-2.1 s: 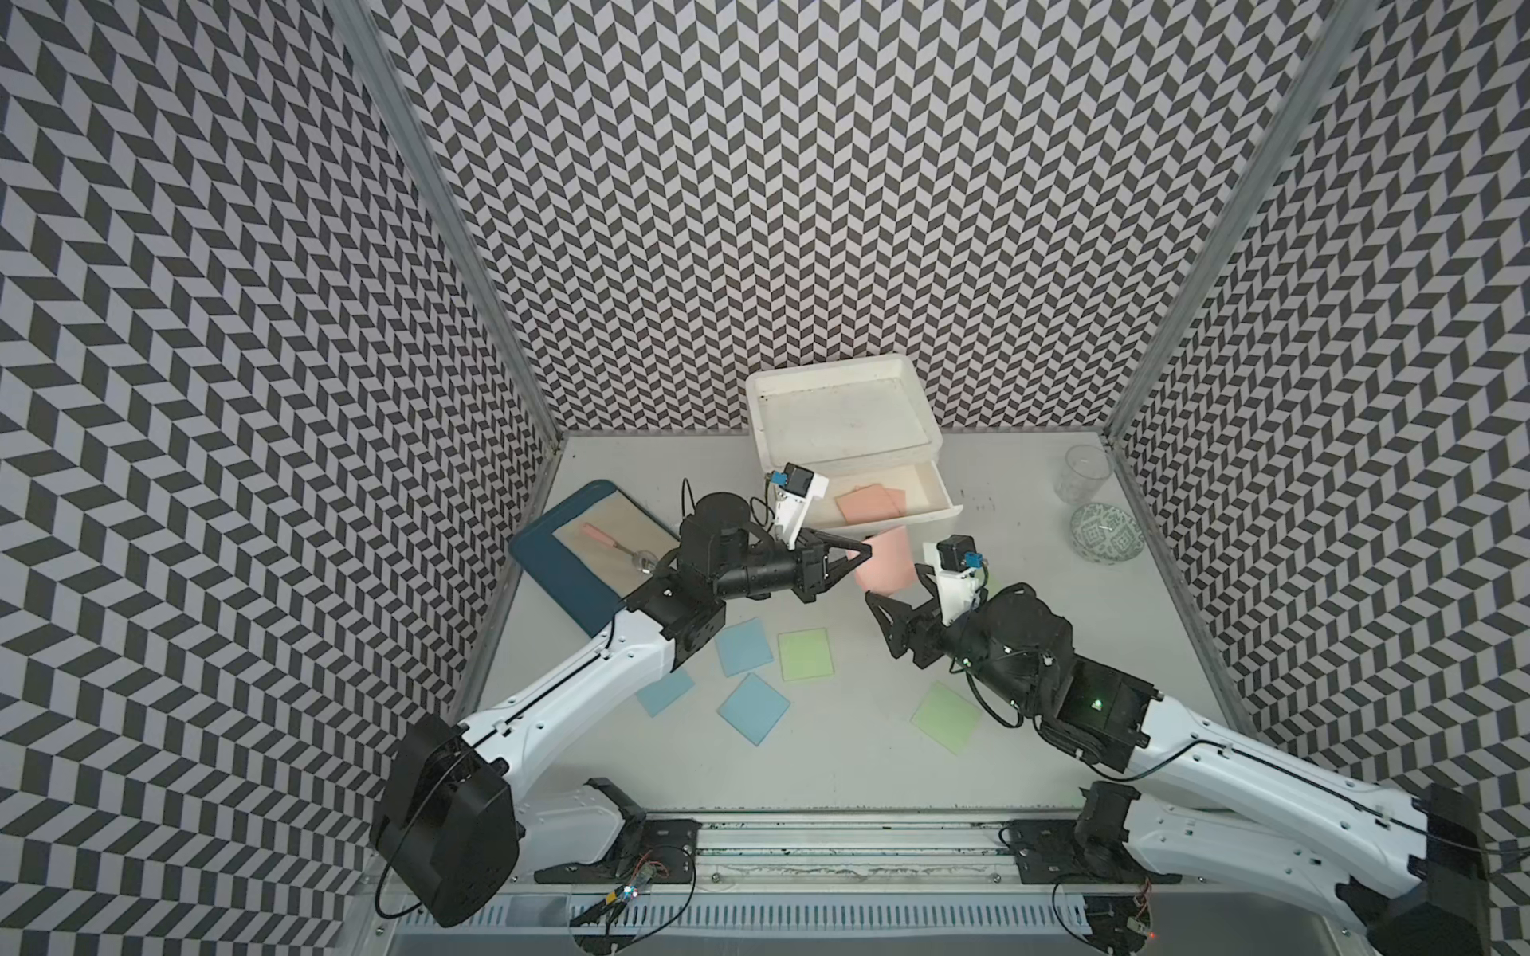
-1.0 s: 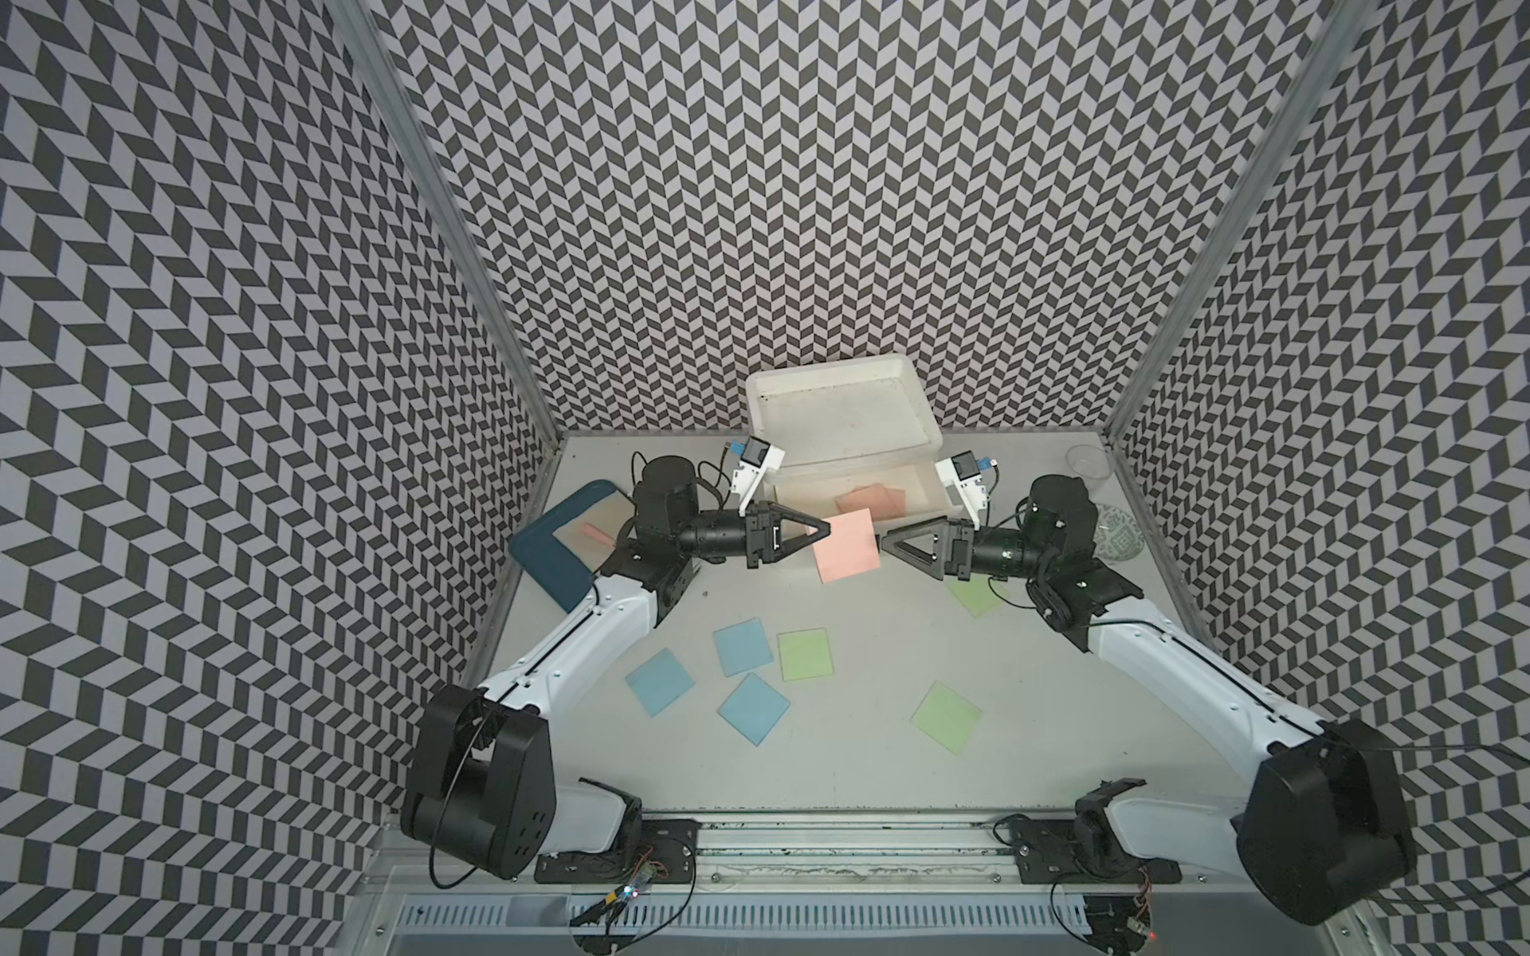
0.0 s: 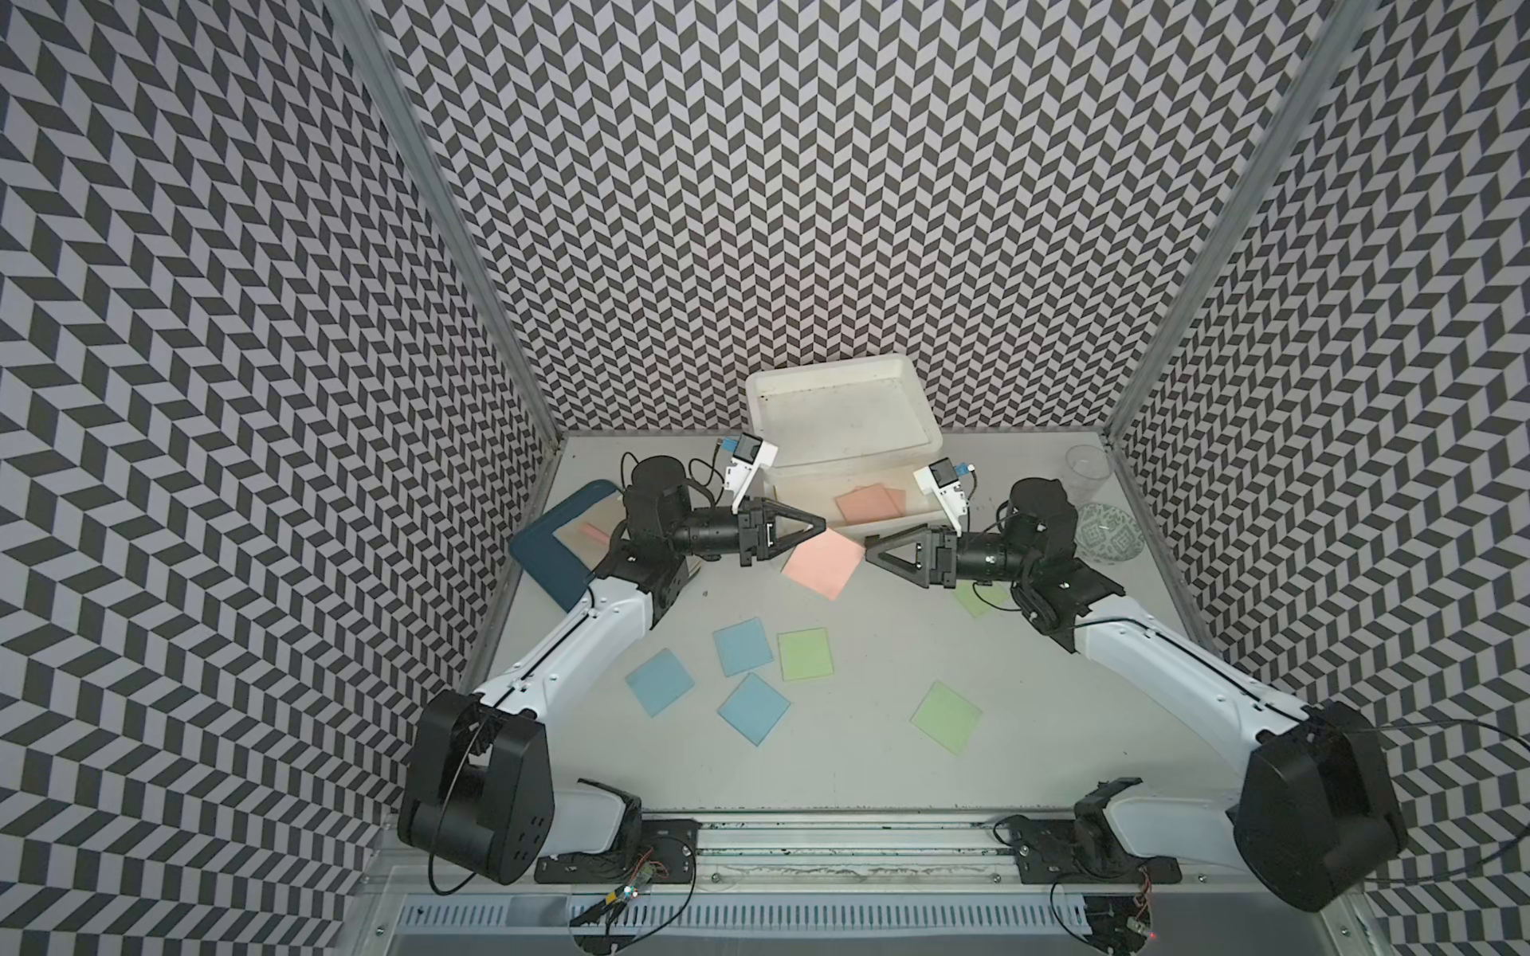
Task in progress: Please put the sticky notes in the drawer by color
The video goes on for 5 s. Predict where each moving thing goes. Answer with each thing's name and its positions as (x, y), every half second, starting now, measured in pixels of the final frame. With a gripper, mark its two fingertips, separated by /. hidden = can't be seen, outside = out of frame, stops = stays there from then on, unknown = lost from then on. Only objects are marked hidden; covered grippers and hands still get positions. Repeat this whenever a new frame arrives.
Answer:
pink sticky note pad: (825, 564) (822, 564) (822, 552) (833, 510) (841, 479) (838, 496) (837, 507) stops
robot's left gripper: (823, 523)/(824, 524) (822, 525)/(822, 526) (811, 516)/(816, 522) (781, 493)/(793, 502) stops
robot's right gripper: (866, 555)/(868, 550) (845, 567)/(848, 558) (846, 552)/(846, 551) (868, 489)/(870, 489) (857, 487)/(861, 486) (861, 487)/(881, 479) (843, 492)/(862, 484) (831, 493)/(850, 485) (835, 489)/(856, 478) (841, 496)/(862, 484) (852, 491)/(872, 480)

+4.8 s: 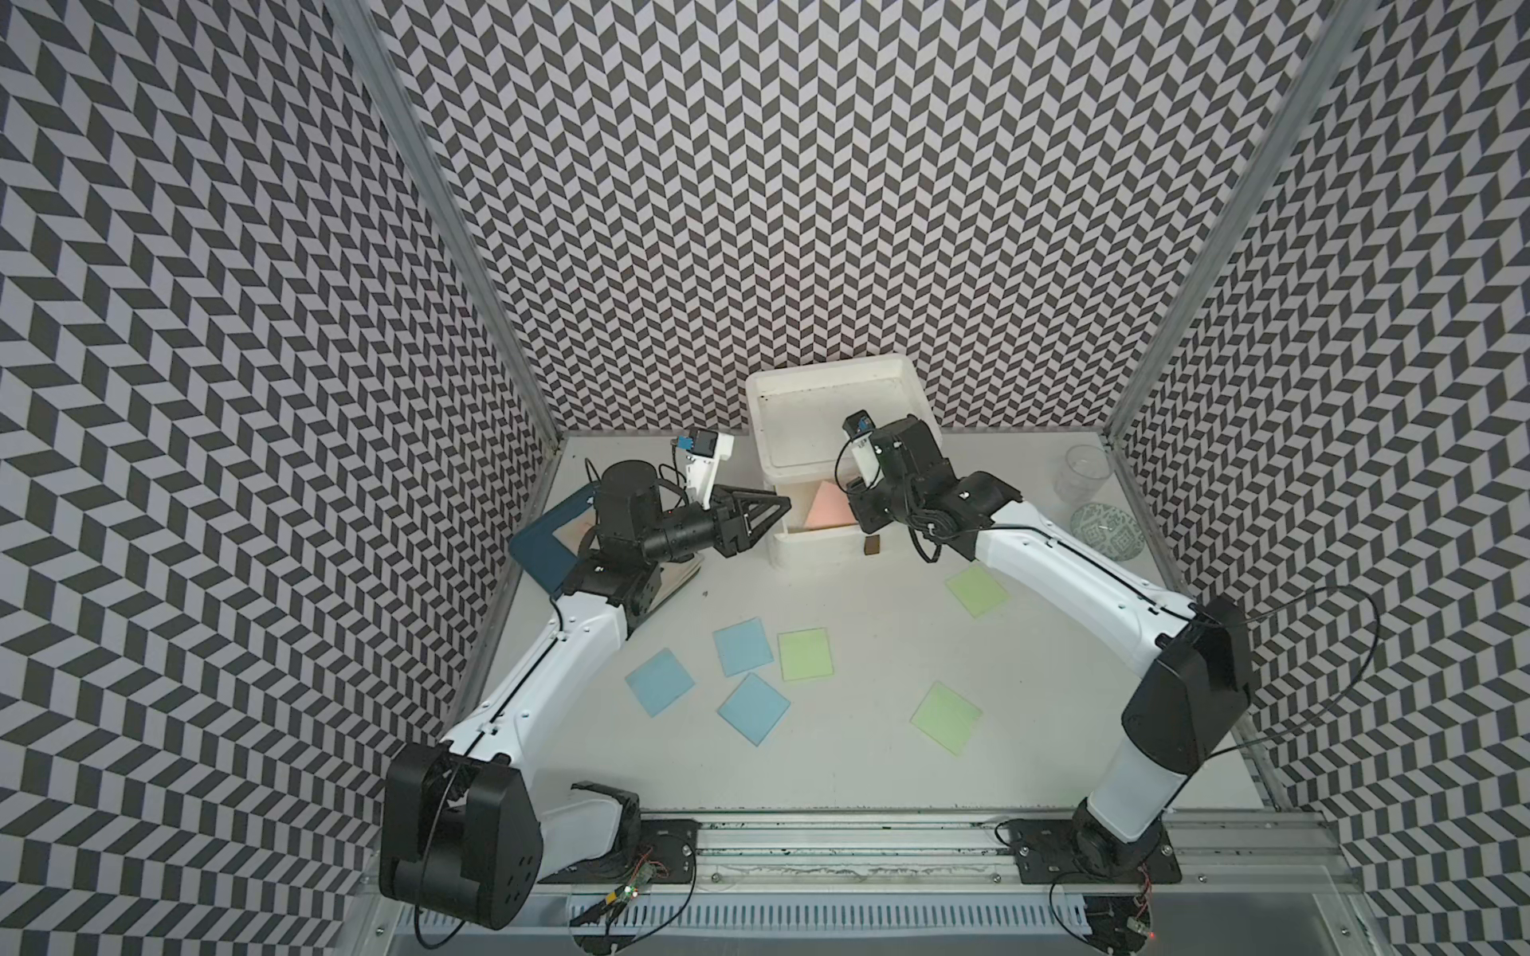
pink sticky note pad: (830, 507) (827, 507) (825, 509) (825, 509) (825, 509) (825, 509) (823, 505) (821, 492) (818, 476) stops
robot's left gripper: (775, 496)/(788, 502) (775, 496)/(788, 502) (774, 495)/(787, 501) (747, 440)/(767, 439) (752, 445)/(771, 441) (756, 452)/(773, 449) (758, 454)/(776, 450) (759, 455)/(776, 451) (761, 459)/(778, 456) (753, 456)/(775, 452) (746, 384)/(766, 378)
robot's right gripper: (850, 491)/(871, 480) (844, 493)/(864, 482) (841, 492)/(861, 482) (876, 546)/(897, 536) (872, 592)/(892, 583) (864, 574)/(884, 568) (854, 548)/(875, 545) (847, 532)/(868, 529) (840, 504)/(862, 501) (839, 486)/(861, 482) (846, 506)/(868, 502)

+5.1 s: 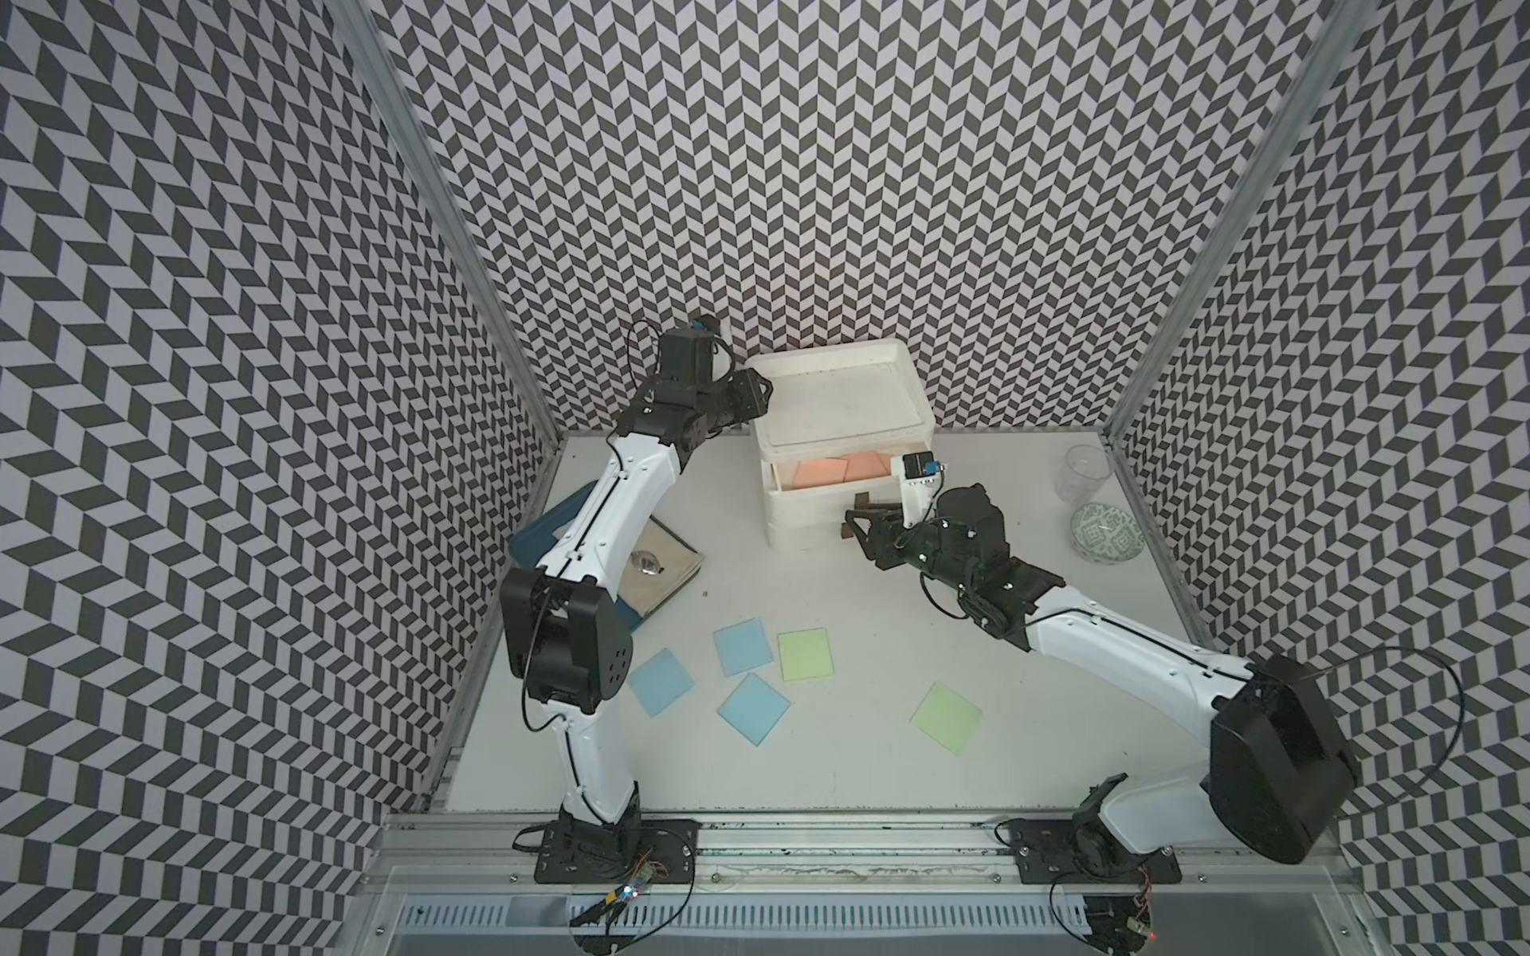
white drawer cabinet: (841, 440) (839, 447) (837, 449) (835, 451) (848, 450) (857, 449) (858, 449) (858, 449) (858, 449) (864, 461) (873, 473)
robot's left gripper: (751, 392)/(771, 386) (753, 408)/(767, 405) (757, 410)/(767, 408) (751, 416)/(763, 413) (763, 424)/(784, 421) (771, 433)/(792, 429) (770, 433)/(791, 429) (771, 434)/(790, 429) (771, 434)/(790, 429) (771, 434)/(790, 429) (786, 440)/(804, 436)
robot's right gripper: (846, 514)/(868, 509) (848, 536)/(869, 531) (835, 511)/(857, 508) (843, 486)/(866, 485) (866, 475)/(889, 475) (857, 526)/(883, 524) (850, 512)/(874, 514) (852, 508)/(868, 511) (864, 514)/(866, 515) (872, 548)/(874, 548) (872, 584)/(874, 584)

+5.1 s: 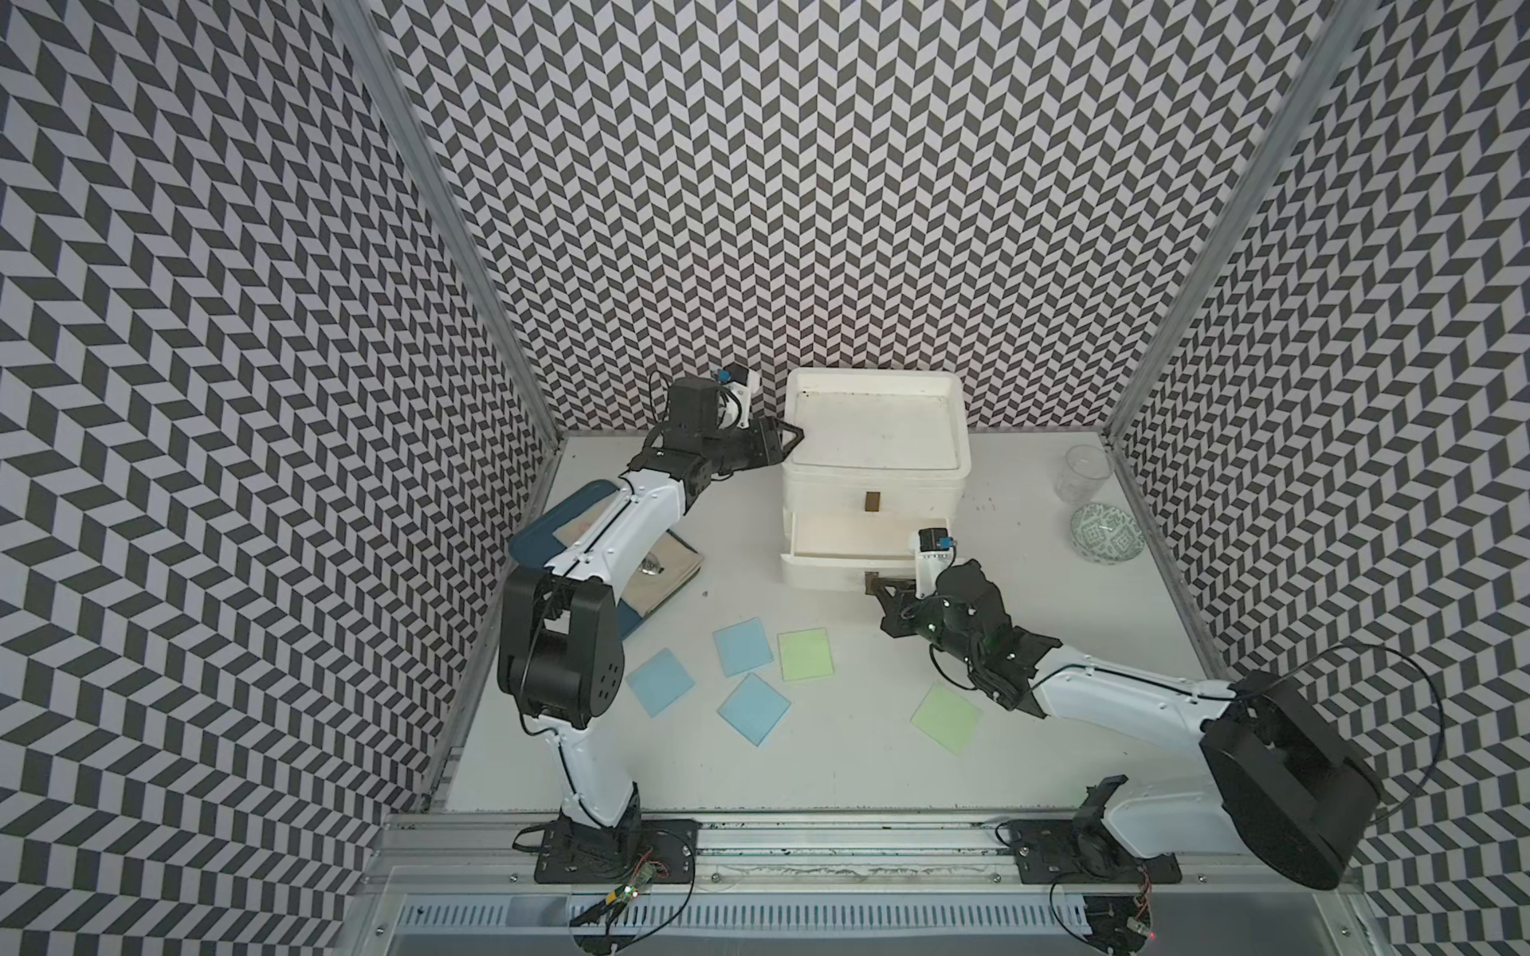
green sticky note pad: hidden hidden (978, 590) (978, 590) (978, 590) (978, 590) (977, 590) (975, 590) (918, 600) stops
robot's right gripper: (871, 586)/(873, 585) (884, 576)/(900, 576) (923, 492)/(938, 494) (910, 469)/(924, 472) (941, 543)/(978, 546) (981, 574)/(1028, 593) (975, 555)/(1018, 568) (954, 573)/(993, 581) (900, 620)/(940, 619) (908, 613)/(959, 616) (894, 615)/(950, 610)

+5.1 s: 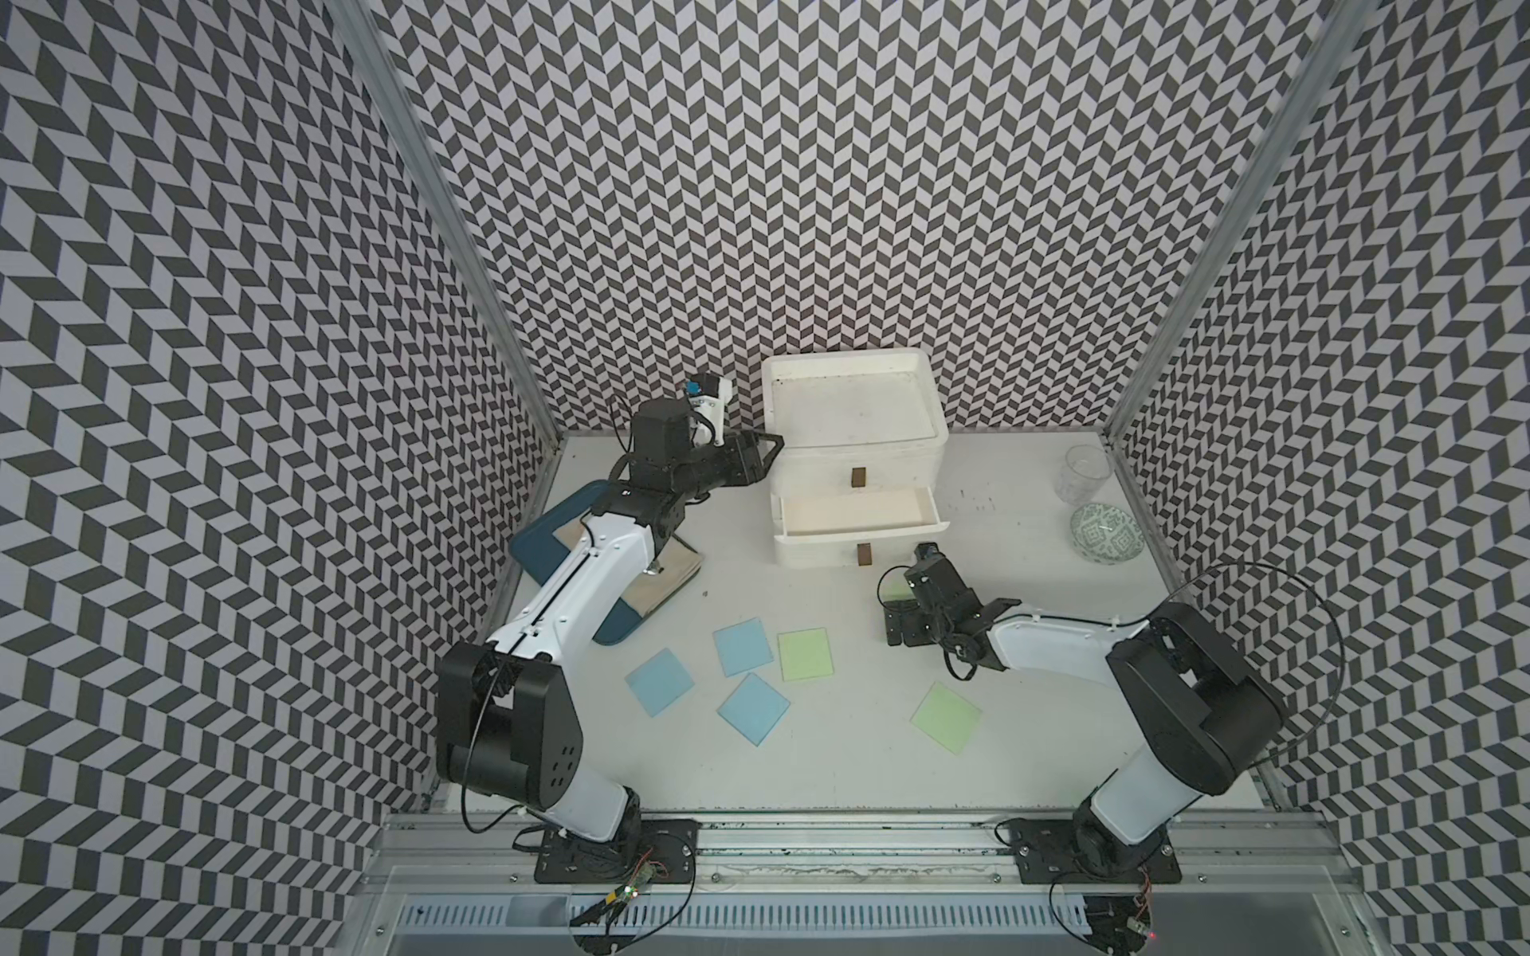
green sticky note pad: (911, 600) (906, 602) hidden hidden hidden hidden (932, 547) (932, 509) (920, 509) (916, 514) (861, 480)
robot's left gripper: (758, 443)/(782, 440) (759, 443)/(783, 441) (760, 443)/(783, 440) (760, 443)/(783, 441) (760, 443)/(783, 441) (760, 443)/(783, 441) (814, 451)/(833, 454) (894, 493)/(904, 501) (900, 499)/(907, 505) (903, 504)/(903, 504) (849, 470)/(850, 470)
robot's right gripper: (889, 616)/(944, 609) (880, 618)/(935, 611) (874, 620)/(930, 613) (880, 620)/(937, 614) (884, 621)/(941, 616) (897, 624)/(934, 621) (916, 563)/(957, 555) (913, 526)/(955, 518) (900, 529)/(939, 518) (895, 532)/(937, 520) (909, 539)/(958, 528)

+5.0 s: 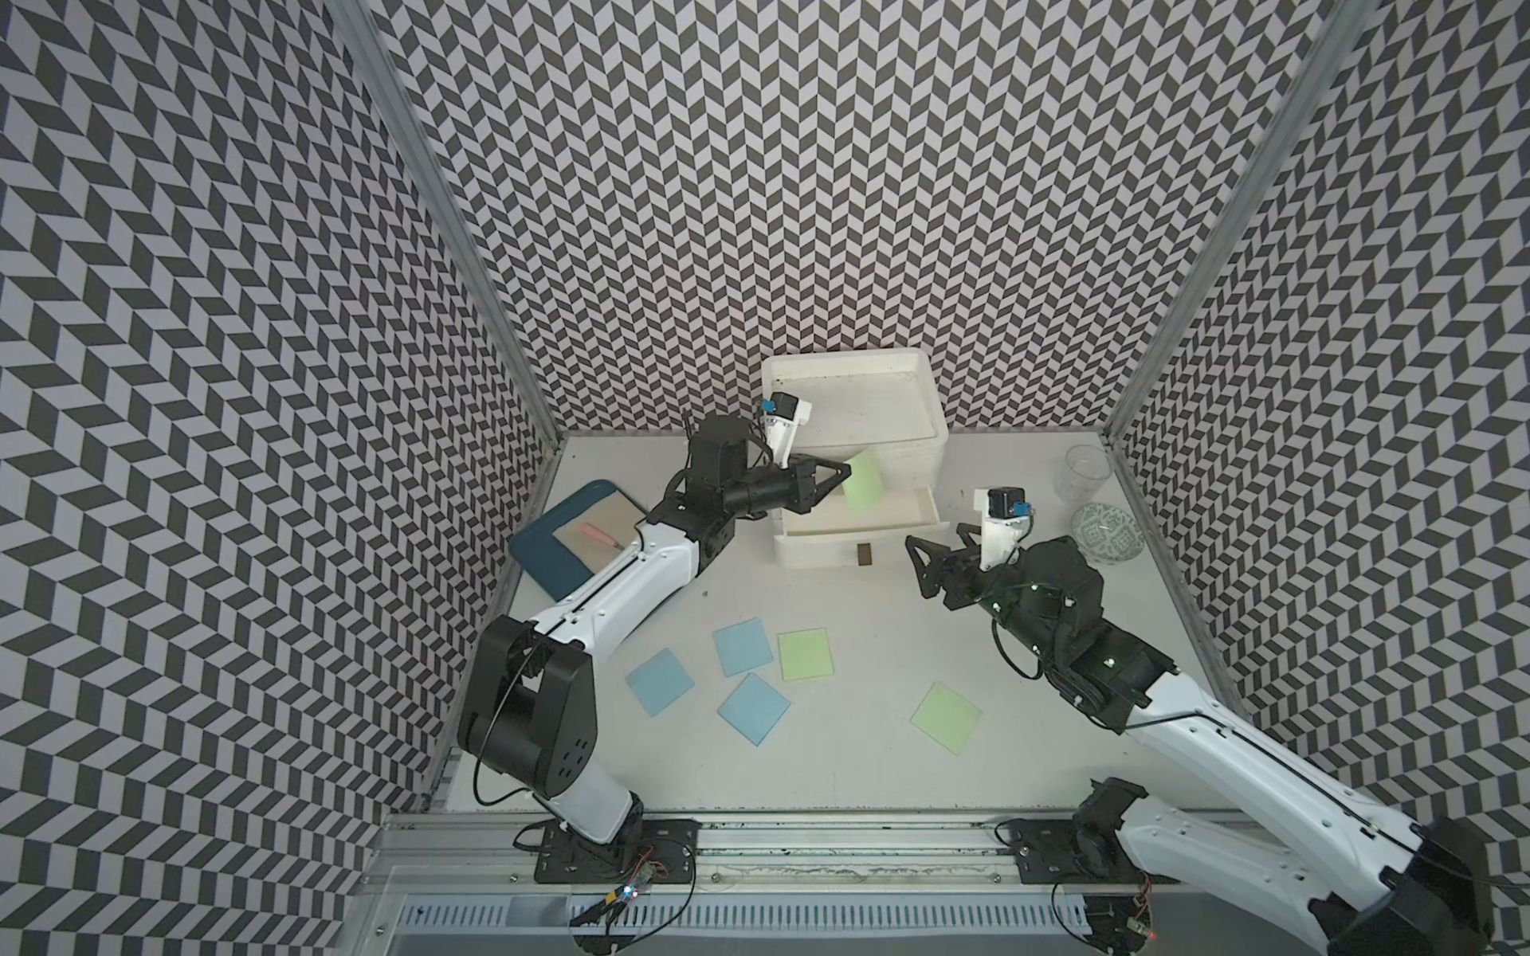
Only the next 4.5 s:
green sticky note pad: (861, 480) (840, 495) (816, 523) (818, 521) (818, 521) (818, 521) (818, 521) (818, 521) (818, 521) hidden
green sticky note pad: (947, 717) (947, 717) (947, 717) (947, 717) hidden (923, 700) hidden hidden hidden (936, 551)
robot's left gripper: (849, 470)/(850, 470) (823, 476)/(837, 479) (804, 469)/(851, 481) (784, 467)/(831, 471) (782, 465)/(830, 469) (782, 465)/(830, 469) (783, 466)/(830, 469) (773, 463)/(821, 464) (785, 466)/(829, 468) (858, 485)/(888, 499)
robot's right gripper: (909, 539)/(958, 528) (912, 560)/(962, 549) (895, 614)/(943, 605) (896, 683)/(954, 682) (916, 736)/(976, 741) (886, 691)/(944, 687) (890, 711)/(949, 699) (886, 707)/(929, 697) (891, 663)/(933, 654) (930, 555)/(972, 553)

